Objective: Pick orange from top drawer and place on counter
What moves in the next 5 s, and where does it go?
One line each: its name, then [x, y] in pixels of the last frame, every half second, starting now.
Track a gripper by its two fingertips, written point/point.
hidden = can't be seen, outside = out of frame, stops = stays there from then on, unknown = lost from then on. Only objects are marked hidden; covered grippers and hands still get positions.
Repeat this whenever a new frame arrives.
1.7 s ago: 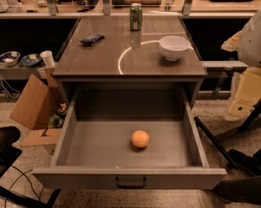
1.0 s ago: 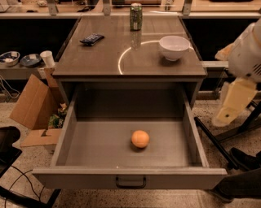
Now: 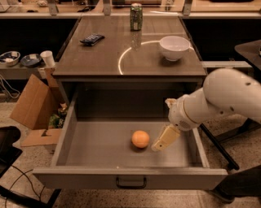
orange: [140, 139] [140, 139] [140, 139] [140, 139] [140, 139] [140, 139] [140, 139] [137, 141] [143, 143] [157, 138] [166, 111]
robot gripper: [154, 148]/[166, 101] [144, 146]/[159, 103] [133, 145]/[153, 105] [133, 151]/[153, 113] [135, 157]/[155, 119] [132, 157]/[151, 122] [130, 153]/[145, 128] [130, 148]/[140, 133] [136, 150]/[146, 134] [150, 146]/[160, 129] [159, 119]/[169, 102]

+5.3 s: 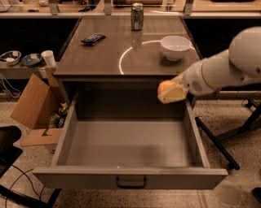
orange: [168, 90] [153, 58] [137, 27] [134, 28] [126, 34] [120, 42] [118, 53] [117, 53] [119, 52] stops
robot gripper: [160, 98]/[171, 82] [144, 65]/[156, 51] [129, 32]/[141, 21] [125, 34]/[137, 22] [118, 38]/[129, 28] [112, 45]/[123, 36] [110, 55]/[121, 47] [109, 55]/[120, 48] [110, 55]/[121, 47] [108, 58]/[124, 43] [103, 57]/[125, 36]

